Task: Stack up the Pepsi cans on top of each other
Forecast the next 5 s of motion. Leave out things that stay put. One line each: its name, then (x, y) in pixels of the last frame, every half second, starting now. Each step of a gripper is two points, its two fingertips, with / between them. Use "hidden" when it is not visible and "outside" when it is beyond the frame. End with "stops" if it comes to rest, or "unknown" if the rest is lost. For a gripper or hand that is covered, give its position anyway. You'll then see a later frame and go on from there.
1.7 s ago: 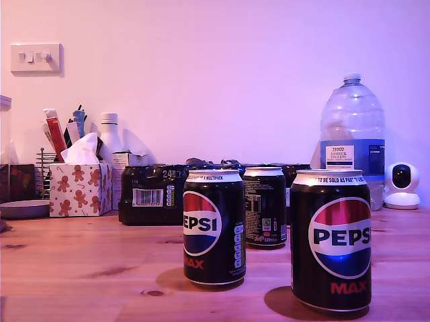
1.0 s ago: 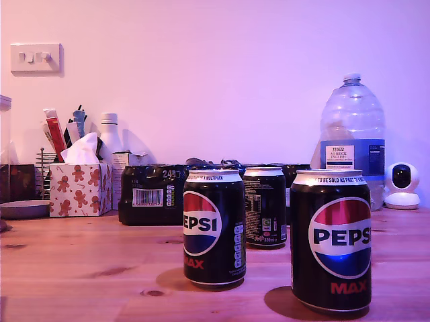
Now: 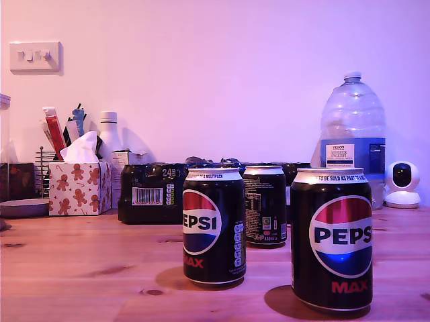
black Pepsi Max can: (331, 242) (331, 242) (331, 242) (332, 242) (333, 241) (331, 240) (323, 238) (316, 236) stops
left gripper: outside outside outside (38, 109)/(36, 119) (38, 109)/(36, 119) (38, 109)/(36, 119) (37, 114)/(36, 124) (37, 118)/(35, 129) (37, 119)/(35, 129) (36, 120)/(35, 130) (36, 123)/(34, 133)
right gripper: outside outside outside (382, 124)/(411, 151) (357, 134)/(395, 159) (327, 196)/(362, 197) (313, 205)/(346, 204) (301, 205)/(335, 204) (294, 204)/(333, 203) (279, 207)/(324, 206) (269, 234)/(316, 225)

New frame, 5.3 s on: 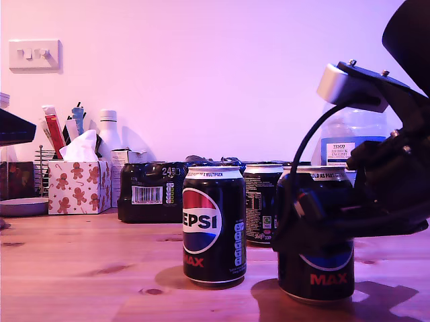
black Pepsi Max can: (316, 235) (316, 235) (314, 235) (303, 175) (280, 95) (266, 72) (234, 89) (222, 107) (222, 109) (217, 105) (214, 112)
left gripper: (35, 127)/(34, 138) (35, 127)/(34, 138) (35, 127)/(34, 138) (34, 132)/(32, 142) (34, 135)/(32, 146) (34, 135)/(32, 146) (34, 137)/(32, 148) (34, 138)/(32, 148) (34, 138)/(32, 148) (33, 139)/(31, 149) (32, 144)/(30, 155)
right gripper: (272, 246)/(319, 233) (277, 256)/(322, 242) (275, 256)/(319, 241) (267, 196)/(313, 190) (243, 116)/(294, 122) (228, 92)/(278, 104) (198, 107)/(247, 117) (189, 127)/(239, 131) (188, 129)/(239, 132) (185, 126)/(235, 128) (182, 133)/(232, 134)

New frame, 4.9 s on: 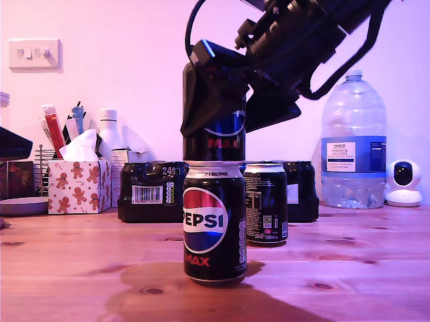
left gripper: (32, 144)/(30, 155) (31, 147)/(29, 157) (31, 150)/(28, 161) (30, 152)/(28, 162) (30, 152)/(28, 162) (30, 154)/(27, 164) stops
right gripper: (182, 134)/(232, 134) (182, 128)/(232, 129) (180, 133)/(229, 133) (179, 136)/(228, 135) (179, 136)/(232, 134) (179, 135)/(236, 132) (179, 134)/(237, 131) (177, 116)/(235, 117) (175, 93)/(232, 98) (173, 71)/(229, 78) (197, 62)/(248, 70)

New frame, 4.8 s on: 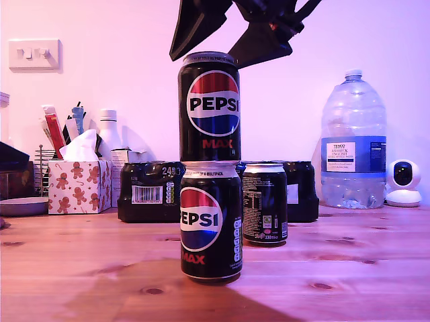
right gripper: (172, 60)/(227, 68) (221, 65)/(269, 71) (270, 70)/(312, 73) (280, 80)/(322, 80) (275, 92)/(325, 91) (282, 94)/(330, 96) (282, 116)/(326, 119) (279, 143)/(321, 145) (283, 160)/(323, 161) (274, 176)/(313, 176) (258, 191)/(296, 189)

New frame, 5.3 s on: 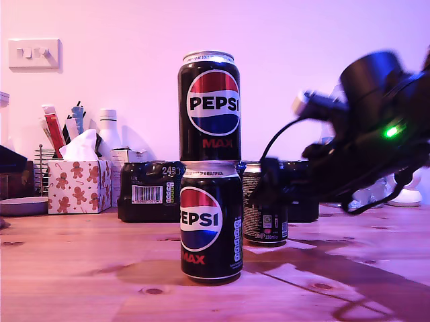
black Pepsi Max can: (265, 205) (265, 205) (266, 204) (269, 196) (277, 162) (286, 128) (302, 77) (319, 42) (309, 29) (267, 5) (226, 0)
right gripper: (249, 201)/(286, 197) (241, 204)/(277, 199) (243, 204)/(276, 200) (246, 198)/(277, 194) (254, 163)/(286, 162) (262, 128)/(295, 130) (275, 79)/(312, 86) (291, 41)/(330, 52) (298, 38)/(337, 49) outside outside

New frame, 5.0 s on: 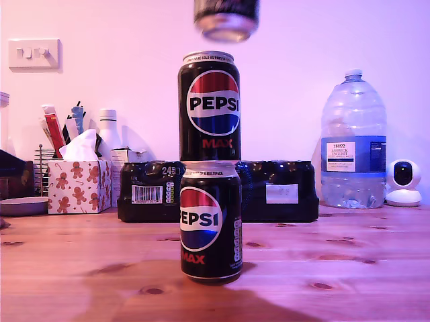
black Pepsi Max can: (226, 0) (213, 1) (209, 4) stops
left gripper: (26, 163)/(23, 173) (26, 163)/(23, 173) (26, 163)/(23, 173) (26, 163)/(23, 173) (26, 163)/(23, 173) (26, 163)/(23, 173) (26, 157)/(24, 167) (27, 147)/(25, 156) (28, 137)/(26, 146) outside outside
right gripper: outside (184, 0)/(230, 15) (179, 0)/(226, 21) (179, 0)/(228, 21) outside outside outside outside outside outside (349, 0)/(381, 3)

